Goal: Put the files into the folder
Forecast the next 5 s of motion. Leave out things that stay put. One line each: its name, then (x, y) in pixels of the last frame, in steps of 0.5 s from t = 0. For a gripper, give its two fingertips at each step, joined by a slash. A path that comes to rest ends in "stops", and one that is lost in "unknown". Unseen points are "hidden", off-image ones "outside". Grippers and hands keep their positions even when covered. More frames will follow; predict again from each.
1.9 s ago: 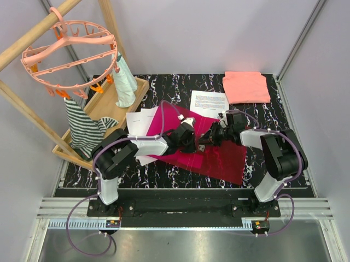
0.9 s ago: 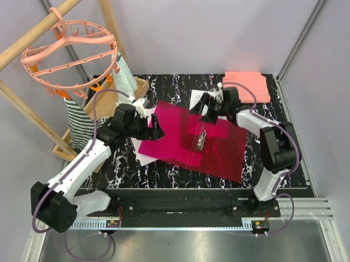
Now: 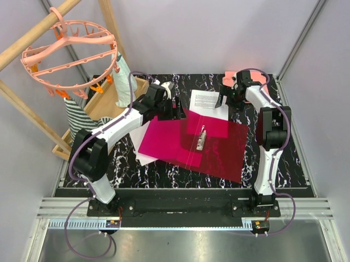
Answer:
red folder: (197, 139) (197, 139) (197, 139) (207, 141) (211, 145) (211, 147) (210, 147) (205, 149) stops
white sheet with printed paragraphs: (208, 114) (208, 114) (208, 114) (211, 114) (211, 116) (211, 117) (208, 117) (197, 119) stops
robot's left gripper: (172, 117)/(185, 116) (136, 121)/(152, 119) (144, 135)/(156, 133) (159, 148)/(161, 147) (159, 165)/(170, 163) (179, 110)/(190, 109) (199, 108)/(207, 106) (185, 107)/(194, 103) (185, 111)/(193, 106) (186, 109)/(193, 103) (188, 108)/(195, 102)
robot's right gripper: (216, 108)/(230, 112) (213, 117)/(227, 123) (213, 115)/(225, 121) (213, 113)/(225, 119) (214, 104)/(228, 108) (217, 111)/(231, 113) (213, 107)/(226, 111) (191, 100)/(203, 104) (206, 114)/(220, 118) (226, 121)/(238, 131) (205, 136)/(221, 137)

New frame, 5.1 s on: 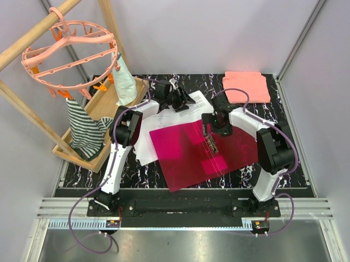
red folder: (205, 147) (210, 148) (227, 152) stops
robot's right gripper: (205, 137)/(221, 136) (210, 140)/(227, 138) (225, 140)/(243, 141) (208, 107)/(223, 106) (203, 111)/(217, 110) (199, 109)/(212, 109) (200, 102)/(213, 101) (198, 103)/(210, 101) (195, 104)/(206, 103) (195, 110)/(204, 111) (203, 108)/(211, 112)

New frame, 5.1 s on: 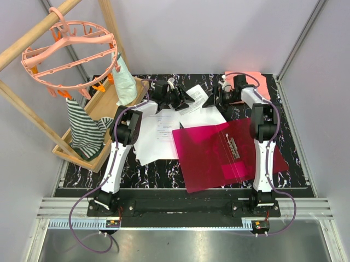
red folder: (227, 152) (227, 152) (227, 152) (223, 150) (215, 146) (207, 141) stops
white sheet with printed paragraphs: (202, 113) (200, 108) (202, 94) (209, 90) (213, 104) (217, 118) (220, 139) (228, 144) (231, 146) stops
robot's left gripper: (188, 106)/(194, 101) (187, 106)/(195, 100) (186, 102)/(196, 98) (173, 153)/(185, 151) (182, 151)/(182, 151) (162, 124)/(162, 124) (152, 126)/(160, 126) (182, 125)/(191, 126) (186, 133)/(195, 135) (187, 132)/(196, 133) (188, 131)/(197, 132)
robot's right gripper: (203, 107)/(210, 112) (205, 107)/(205, 108) (204, 82)/(204, 82) (221, 75)/(221, 75) (228, 100)/(228, 100) (218, 111)/(218, 111) (233, 140)/(233, 140) (243, 142)/(243, 142) (244, 144)/(244, 144) (247, 145)/(247, 145) (247, 144)/(247, 144)

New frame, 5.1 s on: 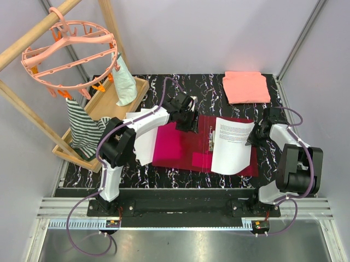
red folder: (206, 143) (206, 143) (206, 143) (206, 143) (206, 143) (206, 143) (206, 143) (206, 143) (206, 143) (216, 141) (230, 140)
white sheet with printed paragraphs: (232, 146) (232, 146) (232, 145) (231, 143) (231, 143) (232, 144) (230, 145) (232, 146) (233, 146) (243, 146) (257, 147)
robot's left gripper: (188, 131)/(197, 133) (189, 131)/(198, 133) (190, 131)/(199, 132) (191, 132)/(200, 133) (191, 132)/(200, 133) (191, 132)/(200, 133) (191, 132)/(200, 133) (168, 127)/(180, 128) (148, 140)/(160, 139) (164, 144)/(175, 143) (186, 134)/(196, 133)
robot's right gripper: (247, 145)/(247, 145) (249, 145)/(249, 145) (245, 144)/(245, 144) (245, 138)/(245, 138) (244, 139)/(244, 139) (246, 140)/(246, 140) (244, 142)/(244, 142) (242, 132)/(258, 139) (218, 116)/(235, 119) (215, 119)/(232, 122) (212, 118)/(227, 122)

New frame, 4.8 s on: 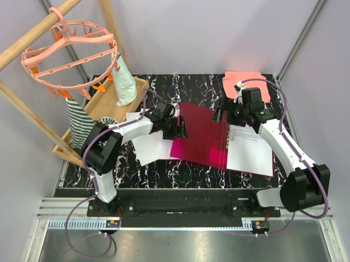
red folder: (224, 140) (236, 139) stops
white sheet with printed paragraphs: (250, 146) (263, 148) stops
white sheet with short printed lines: (160, 134) (160, 134) (160, 134) (160, 133) (159, 133) (159, 132) (155, 132) (156, 132) (157, 130) (185, 124) (235, 121)
robot's left gripper: (177, 139)/(188, 138) (192, 135)/(203, 133) (153, 118)/(163, 114) (151, 127)/(161, 122) (151, 133)/(160, 128) (152, 131)/(161, 127) (153, 131)/(161, 127) (153, 131)/(161, 127) (152, 132)/(162, 127) (161, 124)/(174, 122) (185, 136)/(196, 136)
robot's right gripper: (212, 119)/(228, 122) (211, 115)/(226, 119) (177, 103)/(192, 107) (173, 119)/(185, 121) (169, 125)/(182, 125) (163, 125)/(177, 126) (162, 122)/(173, 126) (166, 126)/(174, 134) (168, 124)/(170, 126) (187, 115)/(187, 115) (239, 114)/(239, 114)

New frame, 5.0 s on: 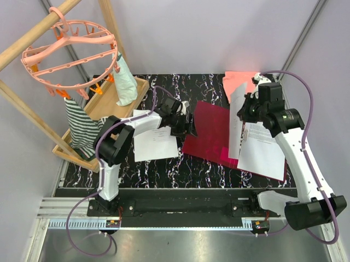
red folder: (236, 139) (238, 140) (238, 140) (238, 140) (236, 139) (227, 138) (216, 138) (214, 138) stops
white sheet with printed paragraphs: (264, 148) (265, 148) (265, 148) (265, 148) (262, 147) (253, 147) (242, 146) (239, 148) stops
white sheet with short printed lines: (237, 121) (230, 122) (210, 123) (212, 118) (211, 117) (220, 127) (231, 138) (236, 144) stops
robot's left gripper: (185, 136)/(196, 136) (189, 137)/(190, 136) (181, 133)/(187, 131) (188, 139)/(193, 136) (191, 135)/(191, 135) (176, 133)/(176, 133) (169, 133)/(169, 133) (167, 132)/(167, 132) (167, 133)/(167, 133) stops
robot's right gripper: (239, 114)/(239, 114) (228, 115)/(228, 115) (212, 114)/(212, 114) (215, 110)/(215, 110) (212, 110)/(212, 110) (222, 112)/(222, 112) (248, 132)/(248, 132) (256, 137)/(256, 137) (248, 136)/(248, 136) (252, 139)/(252, 139) (250, 139)/(250, 139)

